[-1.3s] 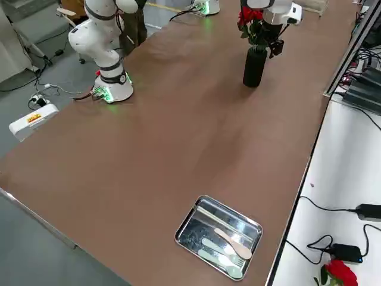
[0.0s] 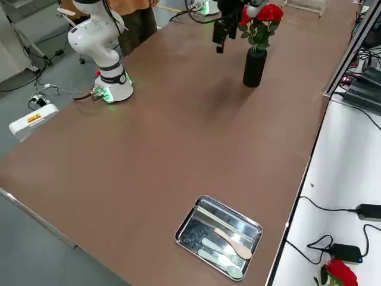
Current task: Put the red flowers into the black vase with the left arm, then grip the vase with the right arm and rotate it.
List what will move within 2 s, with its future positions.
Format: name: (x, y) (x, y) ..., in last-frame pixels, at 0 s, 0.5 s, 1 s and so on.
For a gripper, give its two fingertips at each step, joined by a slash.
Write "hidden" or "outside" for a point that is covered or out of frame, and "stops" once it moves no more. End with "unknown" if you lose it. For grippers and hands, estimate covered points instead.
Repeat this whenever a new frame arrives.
robot's right gripper: (219, 51)/(231, 38) (206, 46)/(220, 34) (213, 47)/(228, 35) stops

